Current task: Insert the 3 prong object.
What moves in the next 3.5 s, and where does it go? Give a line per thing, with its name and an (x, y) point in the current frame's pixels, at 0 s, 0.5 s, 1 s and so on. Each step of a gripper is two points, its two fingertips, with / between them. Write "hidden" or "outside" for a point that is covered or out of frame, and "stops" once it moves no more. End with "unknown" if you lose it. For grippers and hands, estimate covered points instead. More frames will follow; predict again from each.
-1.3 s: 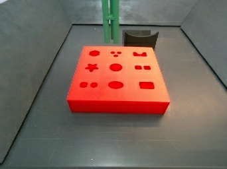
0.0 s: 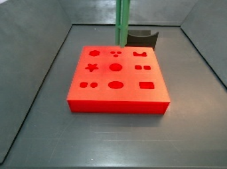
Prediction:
green three-prong peg: (123, 13) (123, 15) (123, 18) (122, 21) (119, 22) (116, 28) (115, 39) (117, 45)
gripper: outside outside (128, 5)/(120, 1) (126, 7)/(117, 4) (124, 8)/(114, 5) (122, 14)/(112, 10) (120, 27)/(111, 23) (122, 34)/(114, 29)

